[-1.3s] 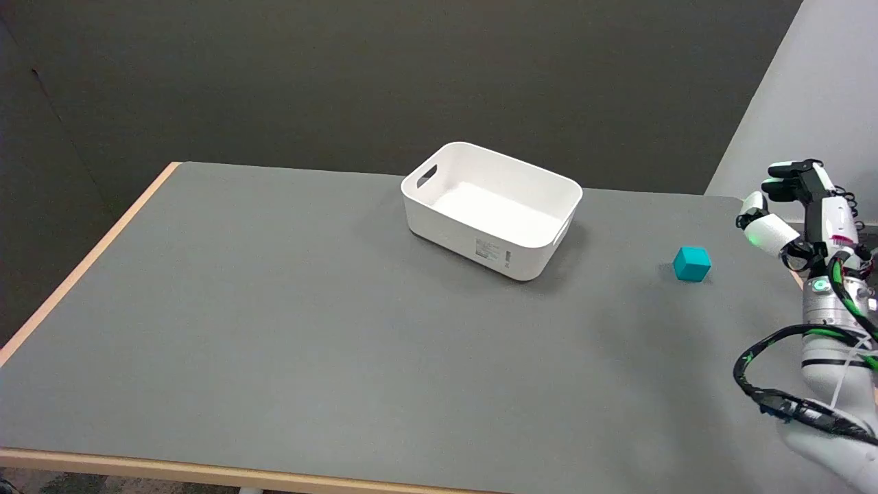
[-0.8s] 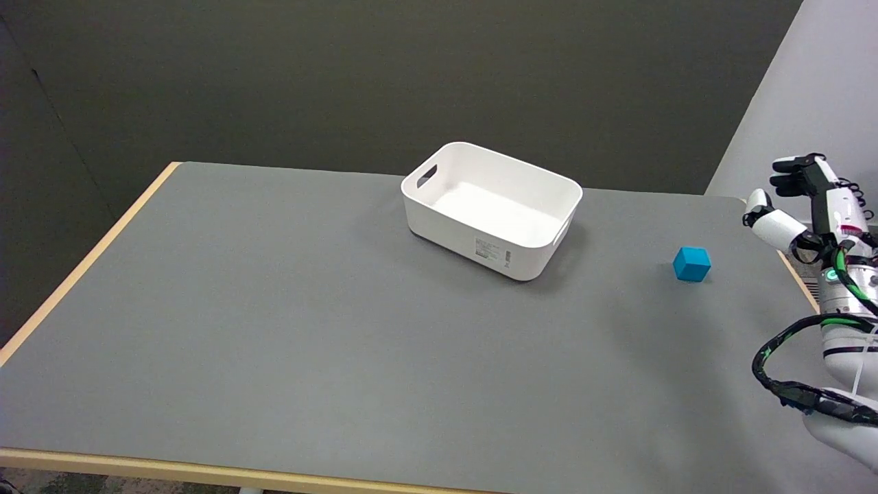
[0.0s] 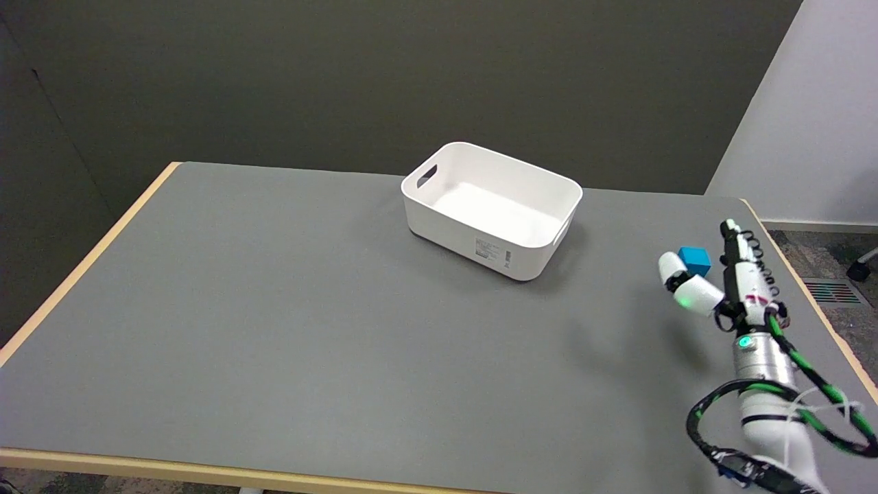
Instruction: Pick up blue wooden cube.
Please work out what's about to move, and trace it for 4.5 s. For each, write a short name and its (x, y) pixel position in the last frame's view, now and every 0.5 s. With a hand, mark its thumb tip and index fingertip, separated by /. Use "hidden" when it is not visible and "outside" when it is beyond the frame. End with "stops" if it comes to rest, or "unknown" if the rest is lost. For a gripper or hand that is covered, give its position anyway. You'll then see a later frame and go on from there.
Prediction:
blue wooden cube: (691, 263) (691, 263) (691, 263) (691, 263) (691, 263) (691, 264) (690, 264) (687, 255) (669, 218) (656, 189)
white five-fingered robot hand: (667, 257)/(726, 224) (650, 268)/(716, 240) (646, 256)/(709, 225) (657, 256)/(714, 224) (661, 258)/(712, 227) (660, 260)/(697, 237) (664, 263)/(683, 251) (666, 249)/(678, 240) (653, 205)/(665, 198) (643, 170)/(654, 165)

